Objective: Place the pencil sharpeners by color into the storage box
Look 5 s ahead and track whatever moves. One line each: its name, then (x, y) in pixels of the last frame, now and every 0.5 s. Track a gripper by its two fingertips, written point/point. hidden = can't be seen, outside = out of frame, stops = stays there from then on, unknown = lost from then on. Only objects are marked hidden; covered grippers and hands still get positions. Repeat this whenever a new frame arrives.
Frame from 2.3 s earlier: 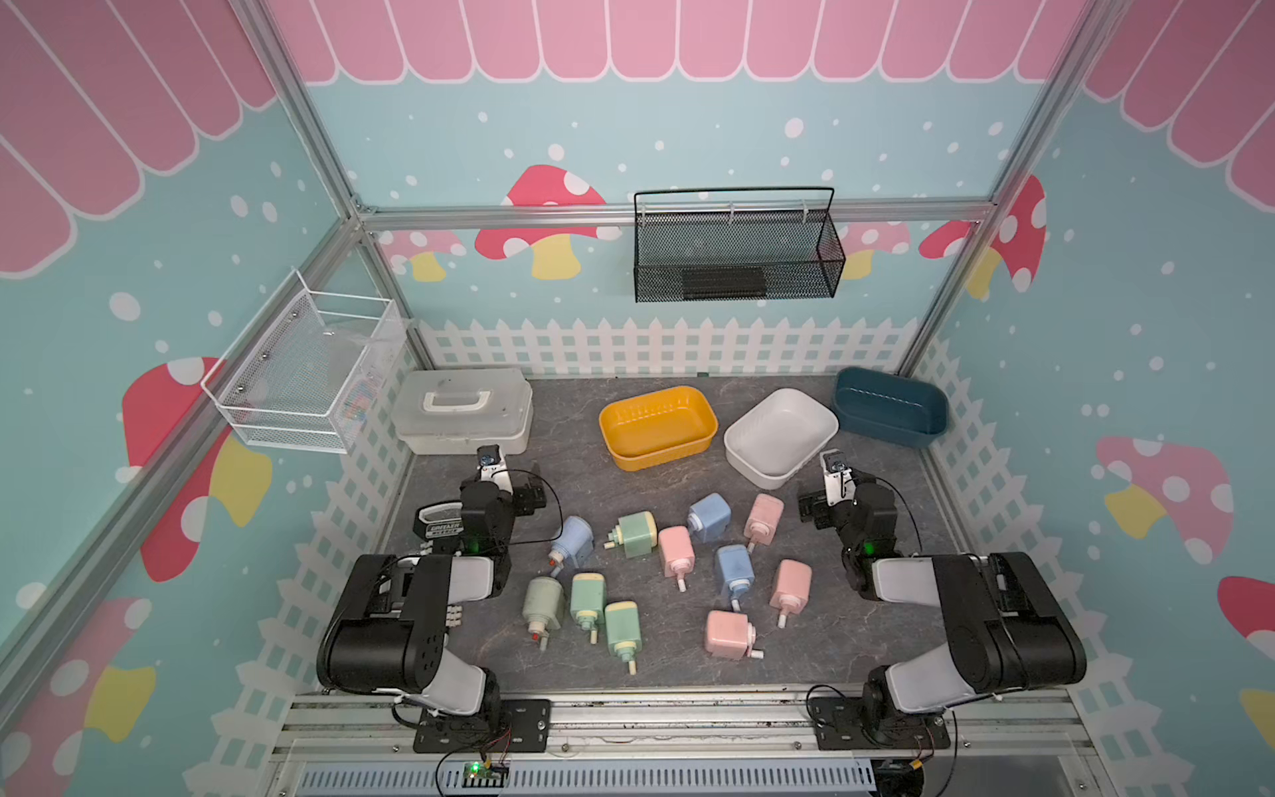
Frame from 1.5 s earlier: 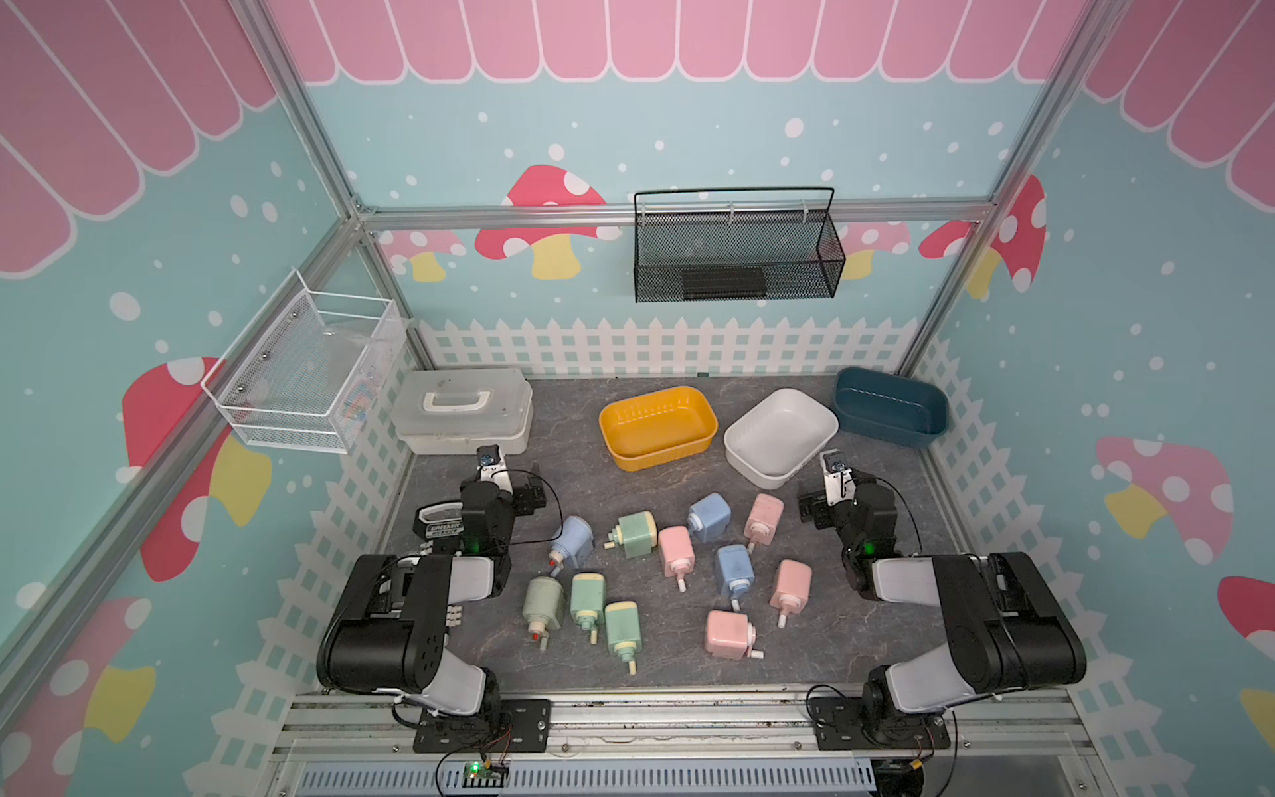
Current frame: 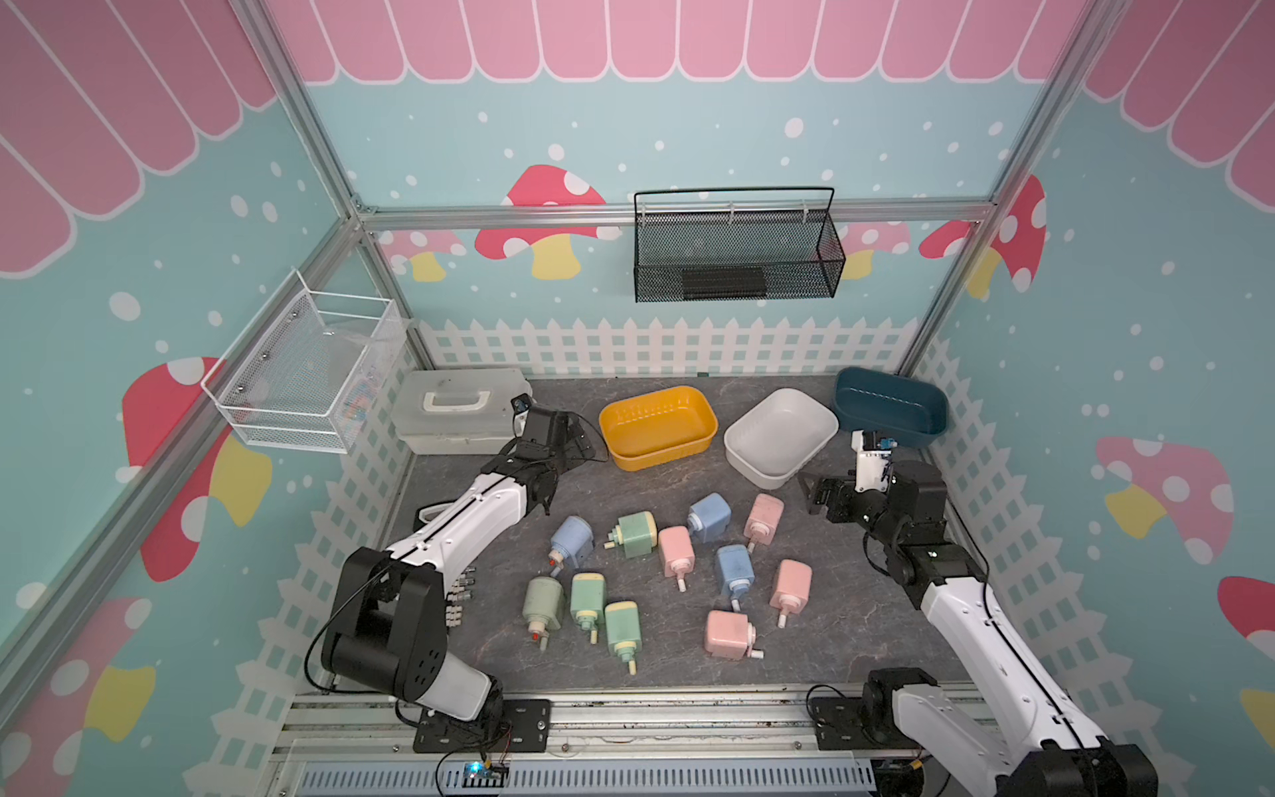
yellow plastic tub: (657, 428) (657, 428) (657, 428) (657, 428) (655, 428) (658, 433) (638, 446) (612, 457) (588, 468) (566, 470) (557, 477)
robot's left gripper: (537, 458)/(580, 437) (566, 452)/(606, 433) (589, 435)/(617, 424) (599, 438)/(611, 434) (603, 436)/(605, 436) (606, 434)/(608, 434) (585, 439)/(588, 440) (555, 444)/(558, 445) (530, 455)/(531, 455) (502, 462)/(504, 462) (497, 468)/(500, 468)
robot's right gripper: (801, 474)/(847, 474) (795, 479)/(840, 479) (801, 481)/(847, 481) (803, 484)/(850, 485) (801, 488)/(847, 489) (796, 491)/(841, 491) (792, 490)/(836, 489) (792, 488)/(836, 488) (789, 481)/(831, 482) (786, 464)/(827, 468) (787, 448)/(828, 452)

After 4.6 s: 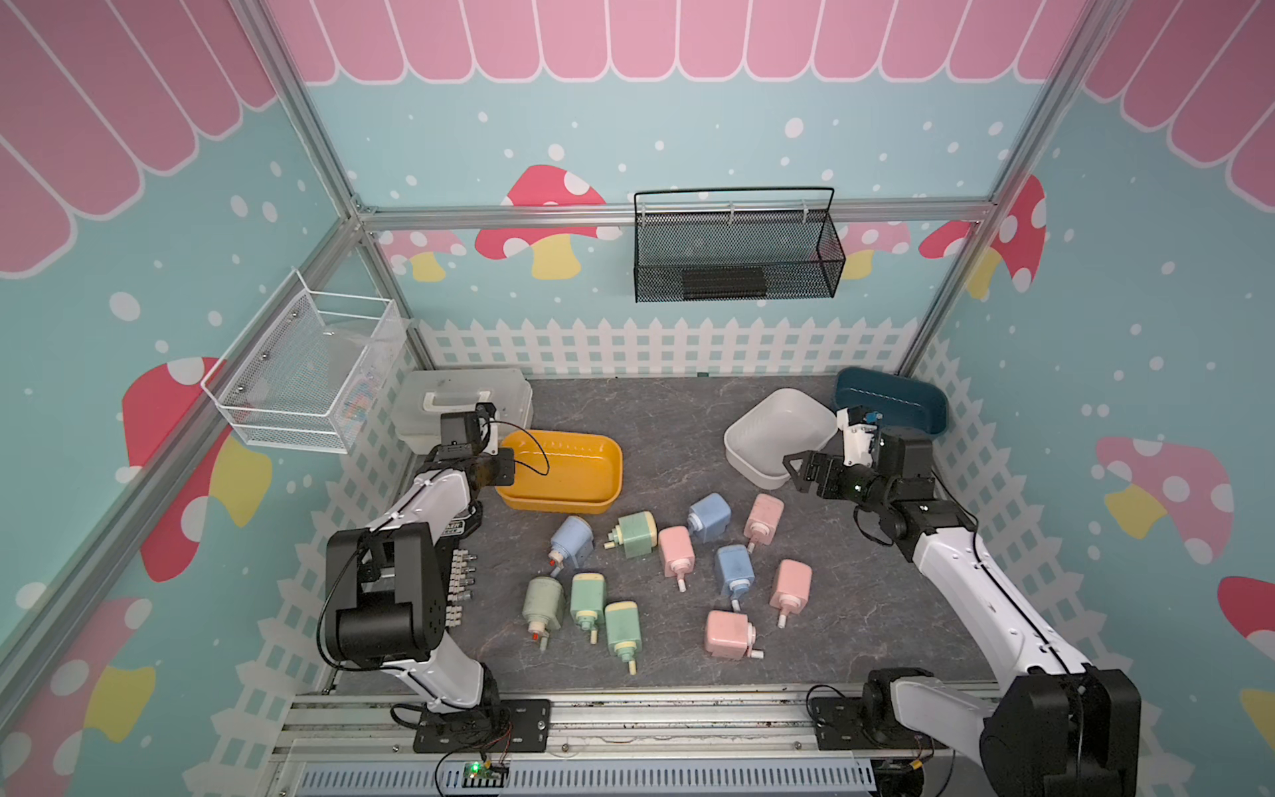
robot's left gripper: (500, 462)/(502, 462) (496, 468)/(502, 468) (474, 465)/(502, 463) (450, 453)/(501, 444) (515, 456)/(563, 447) (558, 472)/(605, 469) (564, 477)/(611, 474) (573, 482)/(619, 482) (591, 491)/(637, 494) stops
robot's right gripper: (786, 459)/(827, 463) (787, 448)/(828, 452) (792, 449)/(834, 456) (774, 466)/(814, 462) (748, 474)/(785, 460) (736, 482)/(769, 463) (733, 476)/(758, 456) (740, 480)/(754, 469) (743, 476)/(748, 473) (733, 468)/(734, 467) (716, 458)/(718, 457)

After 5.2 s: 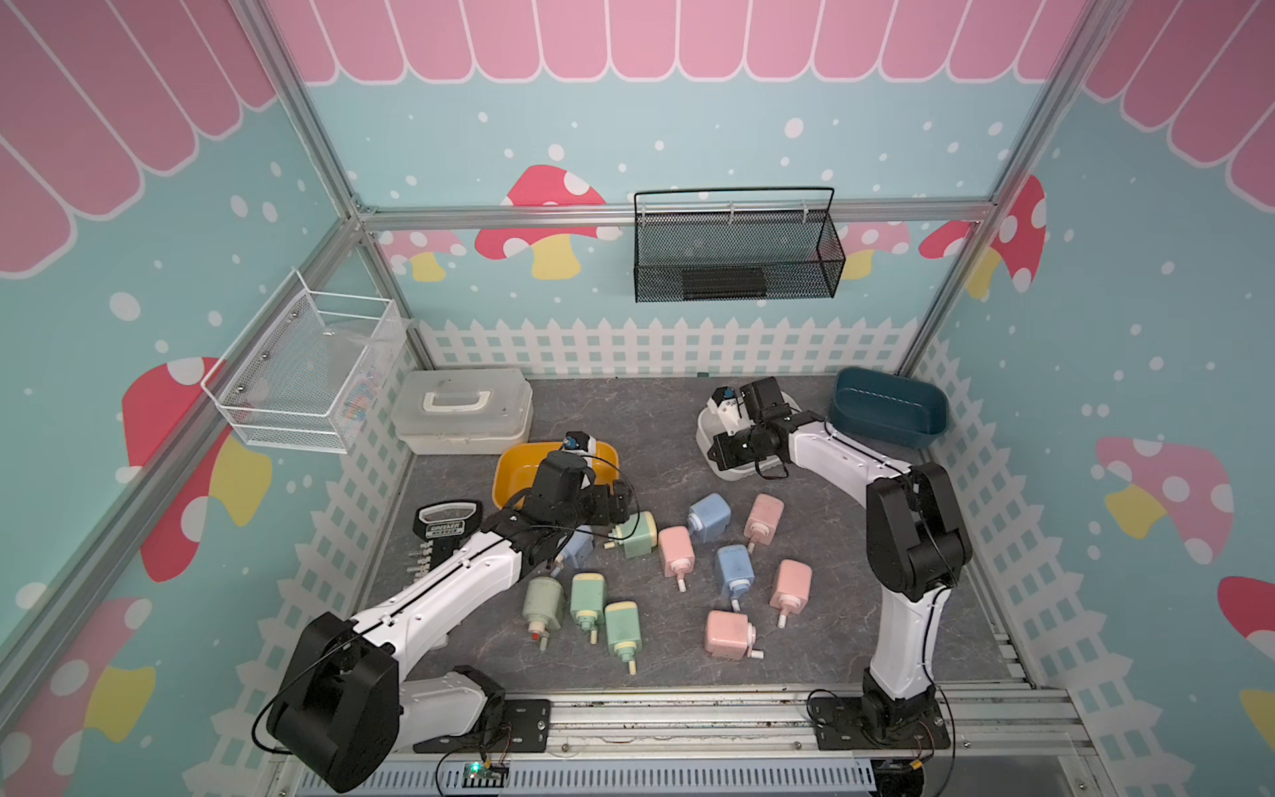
white plastic tub: (753, 432) (741, 434) (734, 449) (726, 462) (725, 464) (725, 464) (725, 464) (725, 464) (723, 464) (716, 472) (705, 475)
robot's right gripper: (710, 455)/(712, 454) (692, 450)/(694, 450) (676, 462)/(679, 462) (659, 469)/(674, 473) (651, 462)/(695, 461) (735, 454)/(779, 445) (762, 466)/(804, 459) (765, 465)/(789, 461) (774, 461)/(786, 459) (775, 457)/(777, 457) (759, 460)/(761, 460)

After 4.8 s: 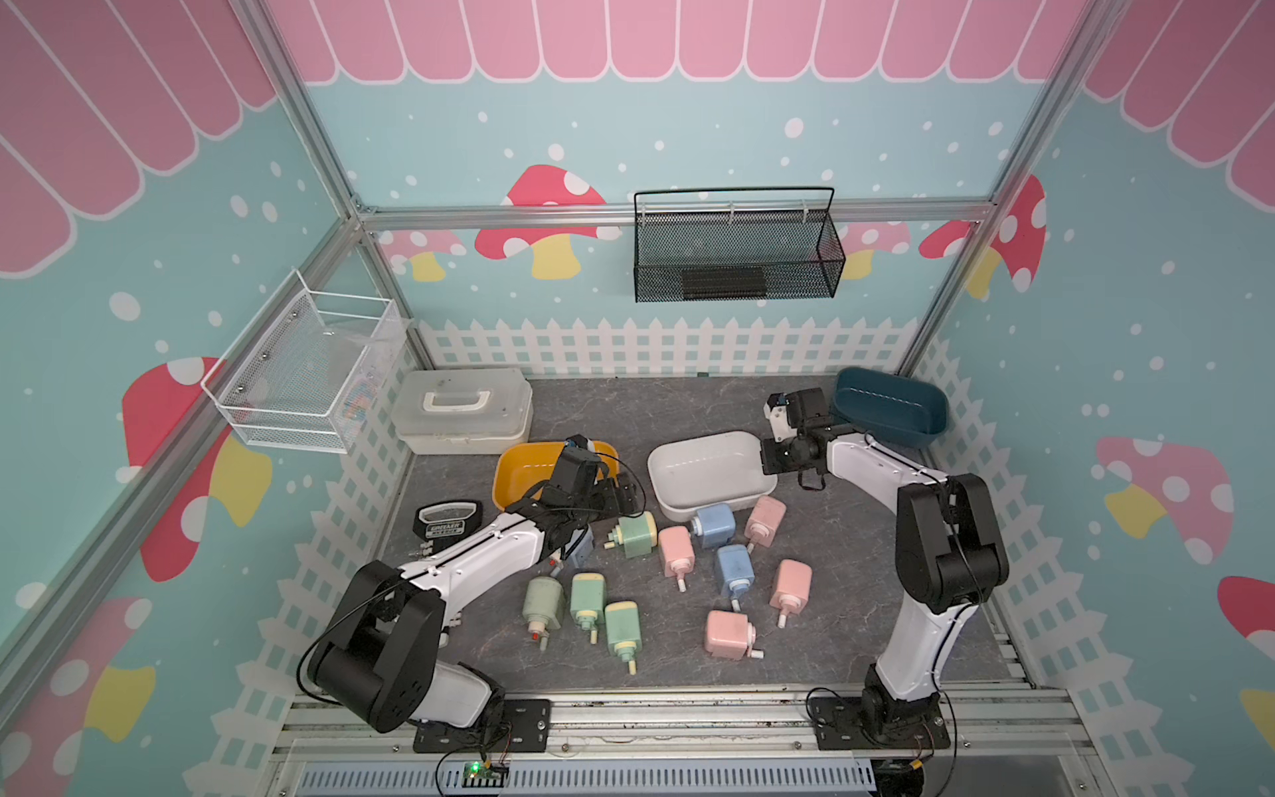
white plastic tub: (711, 474) (695, 476) (688, 473) (681, 469) stops
robot's left gripper: (593, 499)/(636, 488) (604, 487)/(646, 479) (610, 482)/(652, 475) (616, 474)/(658, 470) (612, 475)/(655, 476) (576, 490)/(620, 489) (530, 493)/(574, 483) (526, 481)/(569, 470) (529, 475)/(572, 465) (562, 467)/(607, 461) (582, 466)/(628, 460)
robot's right gripper: (767, 458)/(769, 458) (751, 461)/(753, 461) (738, 461)/(739, 461) (735, 462)/(737, 463) (746, 462)/(748, 462) (740, 460)/(743, 460) (737, 458)/(743, 458) (730, 459)/(738, 459) (716, 450)/(759, 451) (769, 431)/(817, 428) (805, 410)/(846, 399)

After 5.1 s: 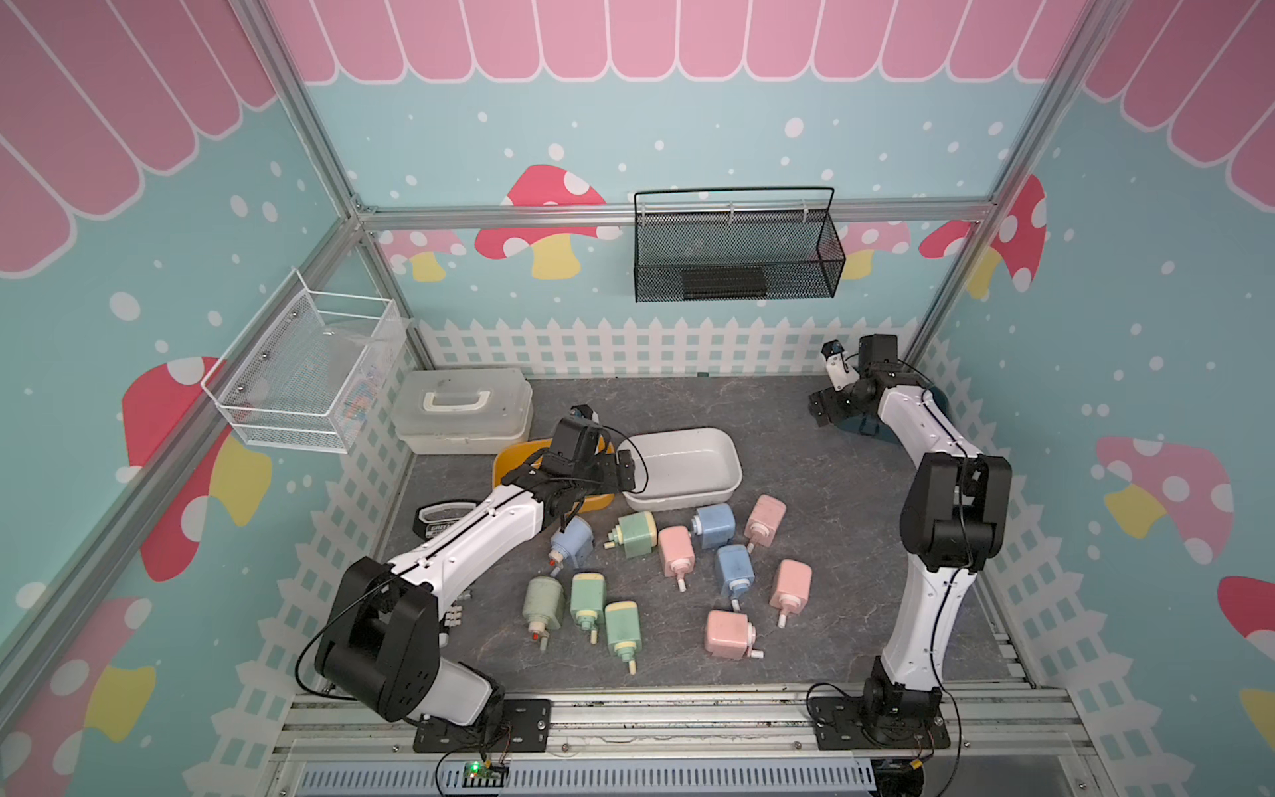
dark teal plastic tub: (889, 406) (889, 406) (889, 406) (874, 398) (863, 406) (835, 429) (810, 441) (801, 450) stops
robot's left gripper: (585, 471)/(631, 466) (580, 472)/(627, 466) (580, 473)/(627, 466) (581, 474)/(628, 468) (582, 479)/(629, 473) (583, 481)/(630, 476) (582, 488)/(629, 483) (583, 487)/(629, 482) (587, 476)/(633, 473) (599, 458)/(643, 457) (610, 462)/(653, 463)
robot's right gripper: (812, 409)/(851, 396) (819, 397)/(846, 383) (824, 411)/(840, 402) (826, 411)/(827, 410) (822, 419)/(824, 417) (793, 446)/(796, 445) (768, 465)/(770, 463) (752, 479)/(764, 472) (746, 464)/(784, 450) (728, 457)/(764, 452) (716, 464)/(750, 461)

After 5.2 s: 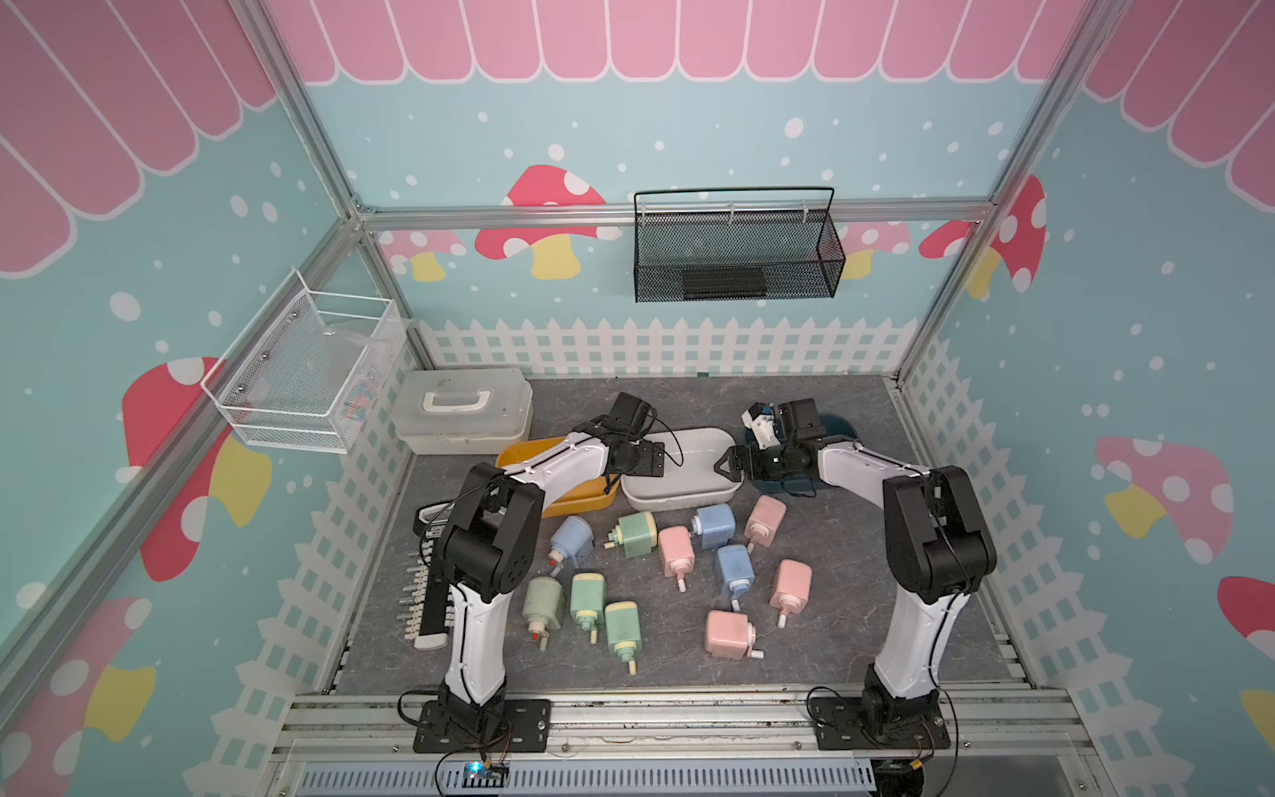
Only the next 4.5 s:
robot's right gripper: (716, 467)/(749, 467) (716, 461)/(750, 463) (726, 459)/(762, 463) (755, 459)/(795, 466) (740, 463)/(778, 475) (772, 444)/(813, 452) (844, 435)/(880, 429) (853, 446)/(865, 443) (862, 465)/(870, 463) (859, 465)/(868, 464)

